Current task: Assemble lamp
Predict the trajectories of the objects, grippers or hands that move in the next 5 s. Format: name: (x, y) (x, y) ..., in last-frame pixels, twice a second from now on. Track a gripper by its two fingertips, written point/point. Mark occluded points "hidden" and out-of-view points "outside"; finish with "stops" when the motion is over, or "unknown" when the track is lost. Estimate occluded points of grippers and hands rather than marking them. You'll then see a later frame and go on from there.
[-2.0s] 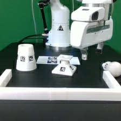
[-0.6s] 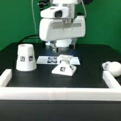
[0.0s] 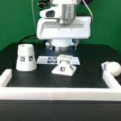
white square lamp base: (64, 66) (64, 66) (64, 66) (64, 66) (64, 66) (65, 66) (67, 67) (76, 73) (82, 76) (84, 77) (92, 81)
gripper: (55, 51)/(72, 50) (54, 51)/(72, 51) (54, 53)/(72, 54) (56, 56)/(73, 57) (57, 59)/(74, 60) (59, 60)/(72, 60) (61, 60)/(74, 60) (67, 65)/(81, 65) (74, 70)/(90, 69) (75, 70)/(91, 69) (85, 75)/(101, 73)

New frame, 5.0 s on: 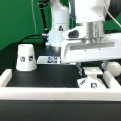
white square lamp base: (92, 81) (98, 84) stops
gripper: (85, 75)/(101, 73) (90, 77)/(107, 75) (87, 76)/(108, 74) (87, 64)/(107, 62) (97, 60)/(116, 58) (102, 60)/(120, 58) (103, 61)/(120, 58) (105, 61)/outside (103, 59)/(120, 57) (101, 60)/(118, 59) (103, 63)/(120, 62)

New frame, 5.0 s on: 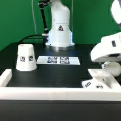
white lamp bulb: (112, 69) (112, 68) (111, 68) (111, 68) (105, 52) (105, 50) (99, 47) (93, 43) (89, 43) (92, 45) (98, 48)
gripper: (103, 63)/(120, 62) (104, 68)/(120, 67) (103, 70)/(119, 69) (104, 70)/(118, 69) (98, 56)/(111, 53) (97, 53)/(111, 49) (91, 50)/(105, 45) (85, 46)/(100, 43) (79, 42)/(94, 42) (82, 42)/(96, 42) (89, 45)/(104, 45)

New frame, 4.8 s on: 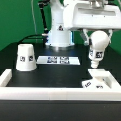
white lamp bulb: (98, 47) (96, 49) (100, 51) (103, 53) (100, 56) (99, 58) (99, 58) (99, 58) (98, 58) (99, 58) (100, 58)
gripper: (90, 44)/(105, 44) (88, 46)/(103, 46) (93, 48)/(108, 48) (95, 50)/(110, 49) (92, 52)/(108, 52) (91, 55)/(106, 55) (91, 55)/(107, 55) (89, 52)/(107, 53) (88, 44)/(107, 46) (89, 49)/(107, 49) (92, 52)/(110, 49)

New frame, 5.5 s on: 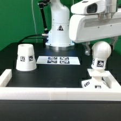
white lamp bulb: (101, 57) (100, 58) (98, 58) (98, 57) (100, 57) stops
gripper: (91, 54)/(109, 50) (92, 54)/(108, 50) (91, 54)/(104, 51) (89, 53)/(107, 51) (92, 53)/(111, 52) (93, 52)/(112, 52) (94, 52)/(110, 53) (97, 52)/(108, 53) (95, 52)/(112, 53) (92, 53)/(114, 52) (92, 53)/(114, 51)

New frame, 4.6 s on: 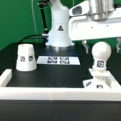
gripper: (92, 53)/(114, 52) (92, 53)/(114, 51) (93, 54)/(110, 51) (97, 55)/(106, 51) (104, 56)/(102, 52) (104, 57)/(100, 53) (101, 57)/(101, 53) (99, 56)/(105, 53) (97, 56)/(105, 53) (94, 56)/(108, 54) (93, 55)/(111, 54)

